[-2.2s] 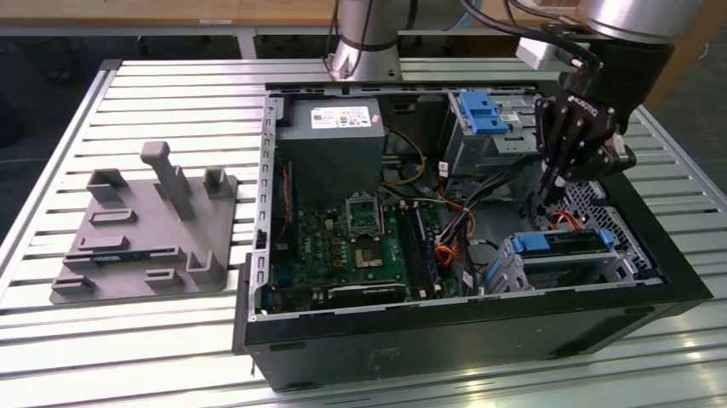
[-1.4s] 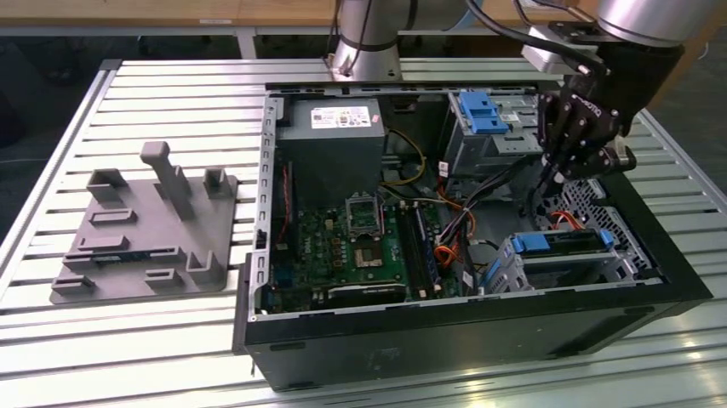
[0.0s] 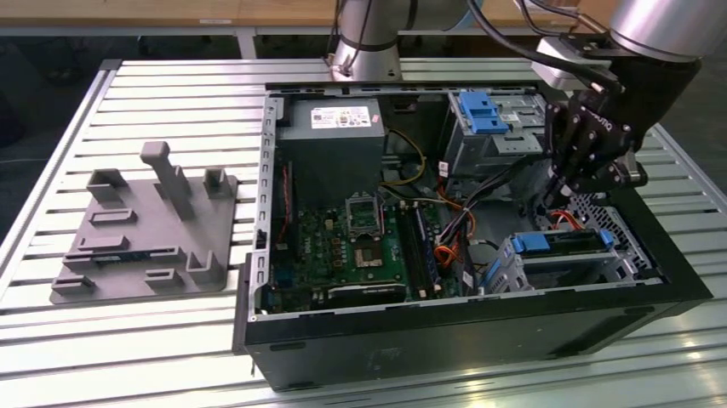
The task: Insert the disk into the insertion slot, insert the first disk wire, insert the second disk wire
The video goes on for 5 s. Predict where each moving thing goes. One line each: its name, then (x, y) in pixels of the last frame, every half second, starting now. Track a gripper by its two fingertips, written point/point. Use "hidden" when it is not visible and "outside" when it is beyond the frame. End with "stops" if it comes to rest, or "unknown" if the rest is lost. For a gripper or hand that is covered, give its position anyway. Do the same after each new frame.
gripper: (549, 202)/(551, 206) (548, 200)/(550, 203) (548, 195)/(550, 198) (551, 195)/(553, 199) (554, 201)/(556, 204) (557, 205)/(559, 209) (557, 206)/(559, 210) (559, 206)/(561, 210) (562, 210)/(564, 213) stops

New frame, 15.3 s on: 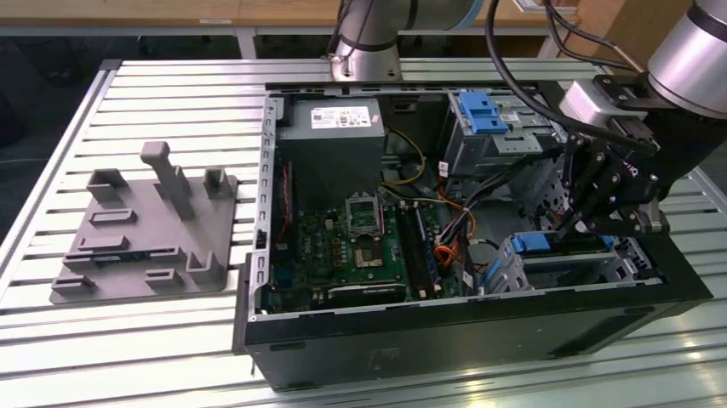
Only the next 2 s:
gripper: (563, 234)/(565, 238) (563, 227)/(571, 241) (572, 215)/(581, 229) (582, 202)/(591, 216) (587, 195)/(596, 209)

